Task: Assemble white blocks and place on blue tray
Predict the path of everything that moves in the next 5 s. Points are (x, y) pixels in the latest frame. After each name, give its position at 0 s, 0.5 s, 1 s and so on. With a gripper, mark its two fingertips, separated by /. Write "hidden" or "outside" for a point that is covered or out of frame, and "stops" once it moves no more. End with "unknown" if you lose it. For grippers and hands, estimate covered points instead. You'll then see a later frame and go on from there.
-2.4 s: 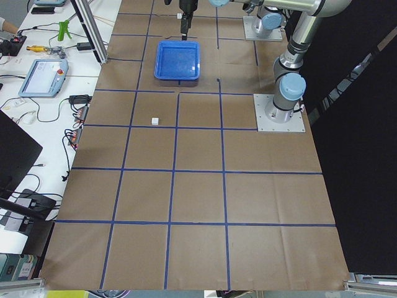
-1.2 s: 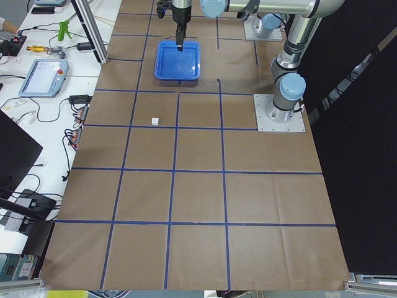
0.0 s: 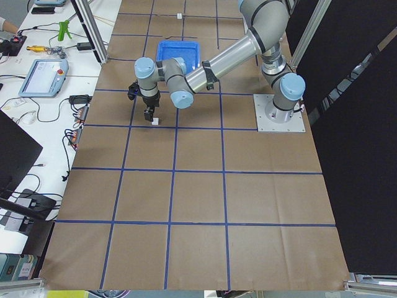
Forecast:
small white block: (155, 121) (155, 121) (154, 121) (153, 120) (163, 91) (174, 62) (180, 60) (183, 61) stops
robot's left gripper: (152, 120)/(157, 106) (153, 127)/(157, 114) (154, 128)/(157, 117) (154, 124)/(155, 119) (156, 98)/(158, 94) (173, 64)/(177, 61) (182, 60)/(187, 59) (180, 62)/(185, 62) (180, 65)/(185, 65) (178, 63)/(188, 63) (179, 46)/(193, 46)
robot's right gripper: outside outside outside outside outside (182, 9)/(170, 10) (184, 15)/(172, 15) (187, 16)/(175, 17) (186, 17)/(177, 17) (184, 18)/(178, 18) (181, 11)/(177, 11)

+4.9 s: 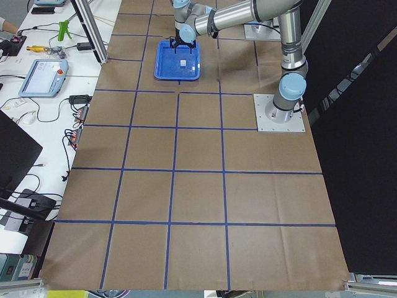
small white block: hidden hidden hidden (178, 27) (178, 36) (179, 47) (180, 53) (182, 55) (184, 57) stops
robot's left gripper: (177, 53)/(191, 52) (189, 30)/(204, 28) (196, 25)/(212, 19) (198, 29)/(206, 18) (196, 36)/(198, 23) (194, 42)/(194, 30) stops
robot's right gripper: (182, 14)/(177, 14) (180, 5)/(175, 5) (179, 11)/(174, 11) (181, 27)/(176, 27) (182, 42)/(177, 41) (182, 51)/(177, 50) (184, 55)/(178, 54) (185, 58)/(180, 57) stops

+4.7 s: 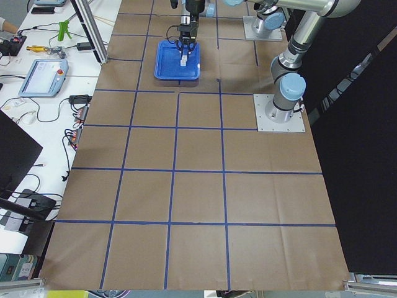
robot's right gripper: (188, 60)/(183, 59) (187, 60)/(182, 60) (188, 60)/(183, 60) (188, 60)/(183, 60) (187, 61)/(182, 60) (187, 61)/(182, 60) (187, 61)/(182, 60) (187, 61)/(182, 60) (188, 61)/(181, 60) (188, 60)/(180, 59) (184, 52)/(171, 50)

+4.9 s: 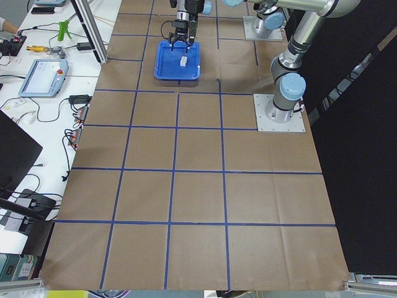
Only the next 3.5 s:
robot's right gripper: (186, 55)/(174, 53) (182, 44)/(169, 43) (183, 31)/(172, 29) (187, 19)/(182, 13) outside outside outside outside

